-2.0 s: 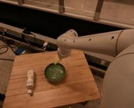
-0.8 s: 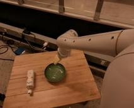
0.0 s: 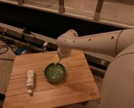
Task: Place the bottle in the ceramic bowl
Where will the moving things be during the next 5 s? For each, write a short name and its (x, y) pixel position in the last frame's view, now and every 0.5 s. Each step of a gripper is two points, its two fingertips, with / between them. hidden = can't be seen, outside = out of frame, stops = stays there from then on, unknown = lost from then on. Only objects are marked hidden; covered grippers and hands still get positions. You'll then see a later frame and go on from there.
robot's right gripper: (55, 63)/(68, 56) (53, 62)/(65, 54) (41, 60)/(53, 51) (41, 60)/(53, 51) (38, 62)/(49, 52) (28, 72)/(36, 58) (29, 75)/(42, 64) (30, 75)/(45, 68) (23, 80)/(36, 68) (25, 82)/(38, 71) (26, 83)/(39, 73)

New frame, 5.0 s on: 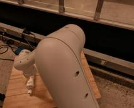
white plastic bottle: (31, 81) (31, 81) (31, 81) (31, 81) (31, 81) (32, 81) (32, 81) (31, 79) (32, 72) (42, 66) (51, 70)
robot's right gripper: (26, 83)/(39, 73) (23, 85)/(35, 73) (20, 85)/(31, 73) (23, 85)/(35, 74) (26, 86)/(36, 76) (30, 83)/(34, 79) (31, 81)/(32, 81) (31, 80)/(31, 80) (31, 72)/(32, 72) (42, 64)/(43, 63) (51, 68)/(52, 67)

